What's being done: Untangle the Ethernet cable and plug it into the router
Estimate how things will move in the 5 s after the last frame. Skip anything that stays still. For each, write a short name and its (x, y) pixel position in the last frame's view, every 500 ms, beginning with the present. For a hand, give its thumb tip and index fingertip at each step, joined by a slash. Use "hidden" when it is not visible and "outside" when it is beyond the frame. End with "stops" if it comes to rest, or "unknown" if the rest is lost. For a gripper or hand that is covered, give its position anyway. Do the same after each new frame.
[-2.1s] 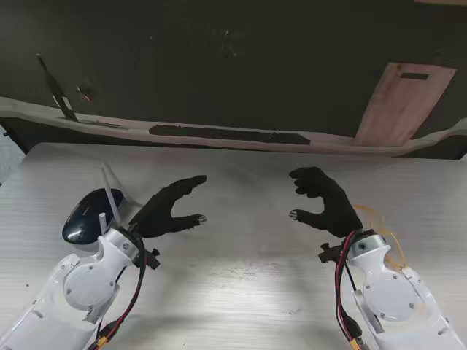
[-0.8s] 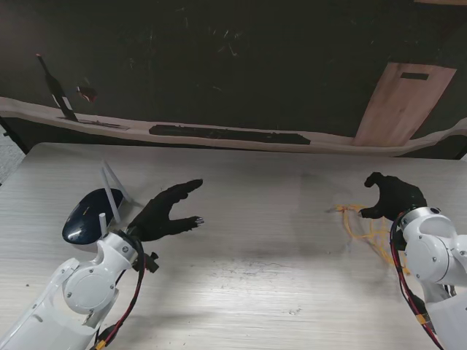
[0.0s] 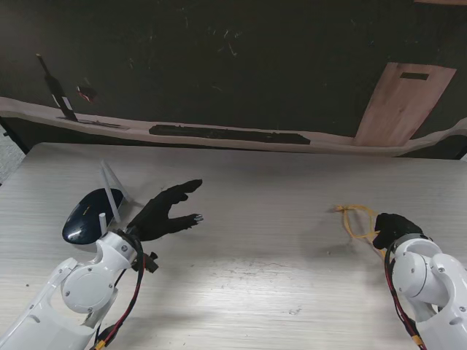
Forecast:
yellow Ethernet cable: (374, 235) (358, 228) (316, 199) (280, 160) (241, 185) (223, 203) (223, 204) (224, 197) (229, 195) (233, 199) (235, 204)
left hand: (202, 218)/(201, 182) (202, 218)/(201, 182) (201, 215)/(199, 183) (203, 215)/(202, 188) (213, 201)/(212, 166) (217, 197)/(214, 161) (223, 197)/(229, 179) (223, 195)/(227, 183) (220, 197)/(225, 183) (221, 199)/(222, 189) (217, 198)/(215, 187)
right hand: (374, 244)/(377, 229) (355, 232)/(357, 224) (314, 197)/(316, 192) (281, 161)/(285, 154) (243, 180)/(246, 173) (221, 200)/(223, 192) (222, 198)/(224, 189) (229, 186)/(232, 178) (240, 180)/(243, 172) (246, 182)/(248, 177) (256, 184)/(253, 192)

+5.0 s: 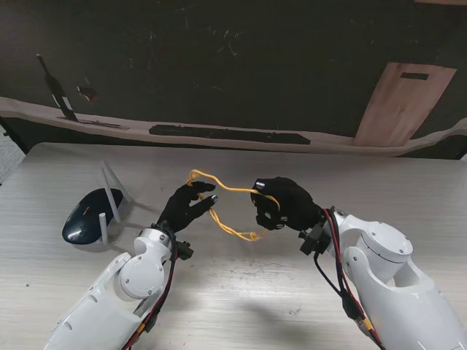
yellow Ethernet cable: (235, 204) (246, 195) (252, 189) (263, 184) (281, 190) (270, 199) (270, 205) (260, 214) (251, 225) (250, 234) (248, 234)
left hand: (217, 198)/(215, 187) (215, 200)/(211, 186) (212, 199)/(211, 178) (211, 206)/(206, 173) (208, 206)/(194, 171) (206, 203)/(204, 189) (209, 204)/(208, 195) (211, 216)/(216, 205) (214, 224)/(223, 215) (219, 222)/(226, 213) (229, 218)/(233, 204)
right hand: (256, 184)/(253, 192) (302, 155)/(293, 164) (318, 149)/(309, 160) (336, 143)/(328, 155) (342, 138)/(334, 152) (319, 141)/(312, 155) (310, 143)/(304, 156) (286, 157)/(284, 171) (263, 175)/(265, 187) (253, 191)/(259, 200) (248, 197)/(255, 207)

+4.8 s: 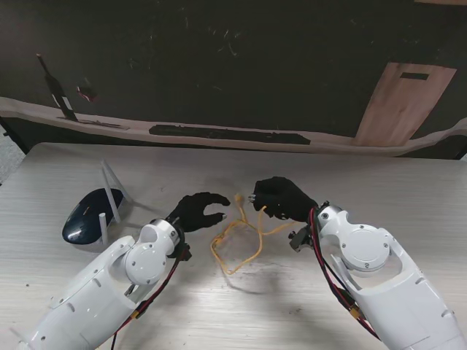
yellow Ethernet cable: (249, 234) (246, 234) (245, 232) (245, 228) (251, 228) (250, 228) (250, 230) (251, 233) (253, 237) (255, 241) (258, 243)
left hand: (225, 216)/(229, 203) (235, 222)/(238, 206) (235, 224)/(238, 210) (229, 211)/(231, 205) (222, 206)/(223, 199) (214, 204)/(214, 197) (220, 207)/(221, 200) (223, 209)/(225, 202) (216, 207)/(217, 197) (209, 205)/(208, 191) (210, 209)/(210, 189)
right hand: (250, 198)/(256, 206) (246, 197)/(252, 207) (242, 197)/(249, 207) (249, 196)/(254, 203) (263, 205)/(259, 198) (265, 192)/(262, 183) (242, 186)/(238, 180) (226, 184)/(222, 179) (228, 194)/(228, 189) (231, 204)/(234, 198) (235, 206)/(240, 199)

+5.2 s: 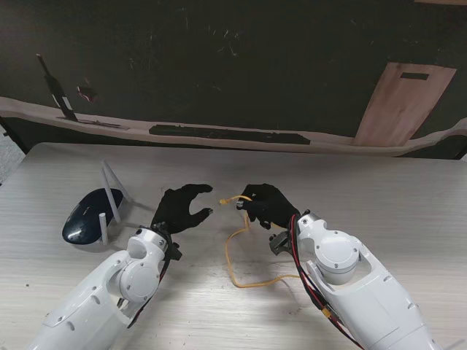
left hand: (212, 211)/(212, 189) (218, 213)/(223, 194) (217, 218)/(220, 202) (216, 217)/(219, 205) (216, 218)/(218, 207) (215, 218)/(218, 209) (215, 220)/(217, 212) stops
right hand: (237, 205)/(242, 198) (234, 207)/(238, 201) (232, 207)/(236, 200) (230, 208)/(233, 201) (230, 211)/(232, 205) (231, 218)/(231, 213) (230, 224)/(229, 219) (224, 227)/(221, 222) (221, 222)/(220, 218) (219, 221)/(219, 216) (220, 217)/(221, 209)

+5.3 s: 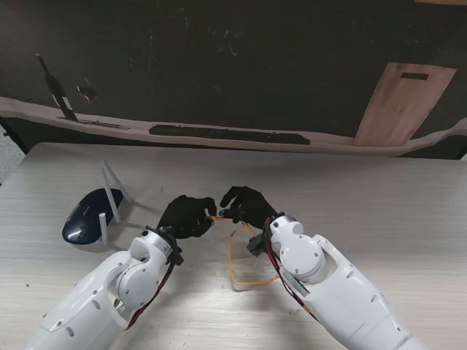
yellow Ethernet cable: (258, 246) (259, 246) (260, 245) (260, 245) (260, 245) (260, 245) (260, 245) (263, 244) (266, 245) stops
left hand: (212, 221)/(215, 214) (211, 220)/(214, 214) (210, 220)/(213, 214) (211, 220)/(214, 214) (211, 221)/(214, 214) (211, 221)/(214, 214) (212, 222)/(214, 215) (214, 213)/(212, 200) (215, 213)/(215, 200) (202, 211)/(203, 195) (156, 202)/(150, 182)
right hand: (220, 214)/(222, 205) (223, 220)/(223, 205) (219, 224)/(218, 210) (219, 223)/(217, 213) (219, 221)/(217, 214) (218, 221)/(217, 215) (218, 221)/(217, 216) (226, 218)/(225, 212) (230, 217)/(229, 211) (234, 216)/(233, 210) (235, 217)/(235, 211)

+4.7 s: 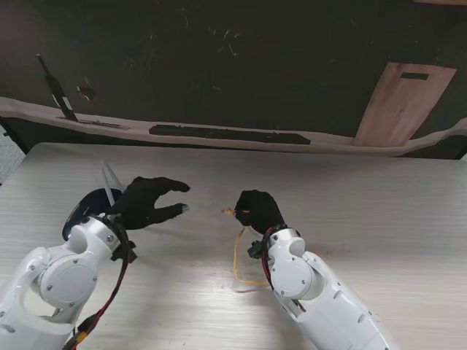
dark router with white antennas: (95, 213) (95, 213) (95, 213) (95, 213) (96, 213) (97, 213) (97, 212) (98, 211) (100, 208) (102, 207) (115, 203)
left hand: (188, 208)/(189, 189) (135, 198)/(124, 177) (92, 219)/(73, 199) (97, 231)/(74, 208) (101, 233)/(76, 207) (104, 232)/(77, 203) (110, 229)/(86, 200) (117, 227)/(91, 197) (120, 221)/(94, 193) (120, 220)/(97, 194) (131, 220)/(108, 192)
right hand: (236, 216)/(236, 210) (235, 218)/(234, 212) (229, 221)/(228, 215) (230, 223)/(229, 218) (229, 225)/(228, 219) (228, 226)/(226, 220) (227, 227)/(226, 221) (228, 228)/(227, 222) (227, 229)/(226, 224) (228, 229)/(227, 223) (233, 222)/(232, 217)

